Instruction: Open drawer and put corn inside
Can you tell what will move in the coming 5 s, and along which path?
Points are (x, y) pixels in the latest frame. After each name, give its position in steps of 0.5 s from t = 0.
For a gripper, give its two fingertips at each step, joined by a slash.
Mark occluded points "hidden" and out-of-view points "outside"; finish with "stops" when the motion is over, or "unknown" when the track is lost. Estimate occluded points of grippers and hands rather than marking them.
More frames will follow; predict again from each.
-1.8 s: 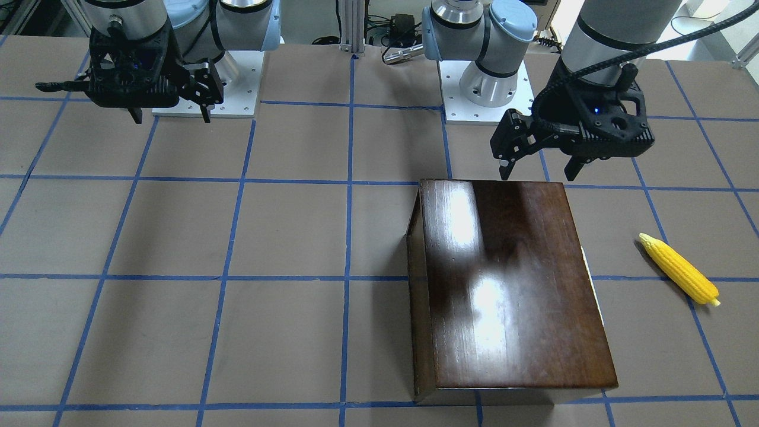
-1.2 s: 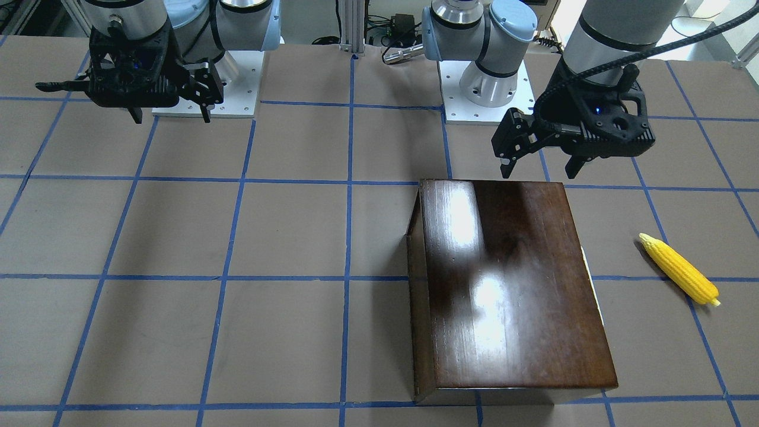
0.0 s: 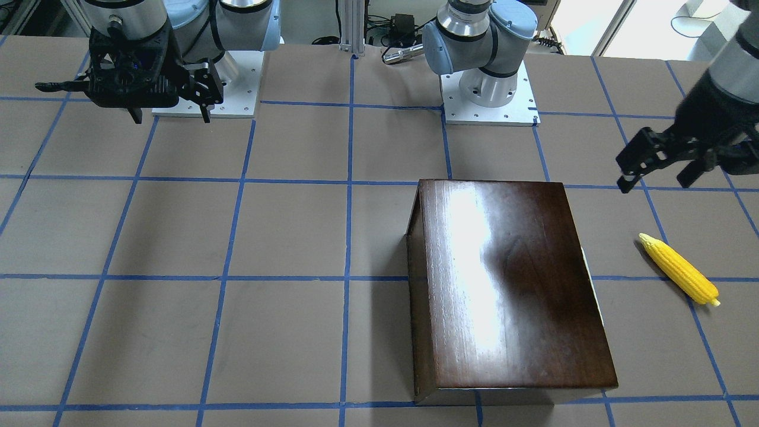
robot's left gripper: (699, 187)/(643, 191) (730, 219)/(676, 216) (703, 262)/(656, 258) (676, 283)/(634, 277) (644, 288)/(609, 280) (629, 293)/(597, 284) (620, 296)/(589, 288) (610, 302)/(579, 293) (609, 305)/(577, 296) (609, 305)/(578, 297) (619, 304)/(589, 296)

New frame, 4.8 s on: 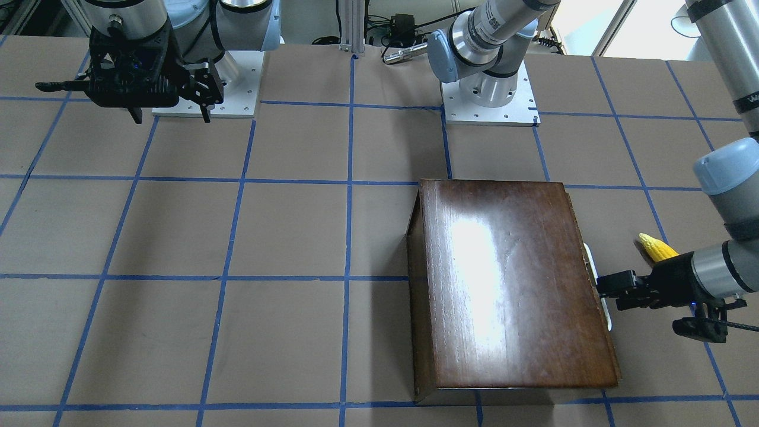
light wooden drawer with dark front: (523, 288) (536, 288) (548, 288) (560, 288) (569, 288) (578, 288) (584, 288) stops
robot's left gripper: (614, 305)/(583, 296) (629, 301)/(599, 294) (643, 298)/(614, 292) (655, 295)/(626, 290) (664, 293)/(634, 289) (672, 290)/(643, 287) (681, 286)/(653, 283) (692, 283)/(663, 280) (741, 266)/(703, 266) (749, 265)/(709, 268) (725, 273)/(687, 275)

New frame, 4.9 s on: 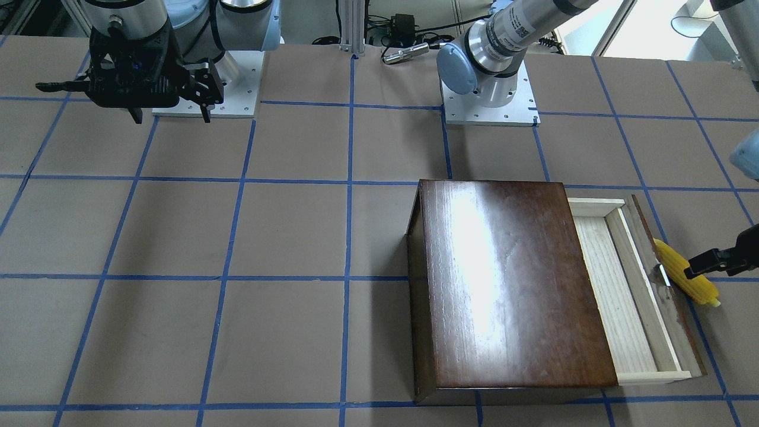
yellow corn cob: (684, 270) (684, 270) (684, 270) (683, 269) (687, 266) (700, 261) (713, 256) (719, 238) (696, 234) (652, 241) (628, 283)
robot's left gripper: (727, 272)/(689, 275) (707, 280)/(671, 282) (698, 283)/(664, 285) (697, 284)/(666, 286) (686, 286)/(670, 287) (687, 286)/(671, 287) (697, 283)/(693, 283) (713, 262)/(710, 262) (664, 265)/(662, 265) (633, 270)/(629, 269) (662, 266)/(616, 263)

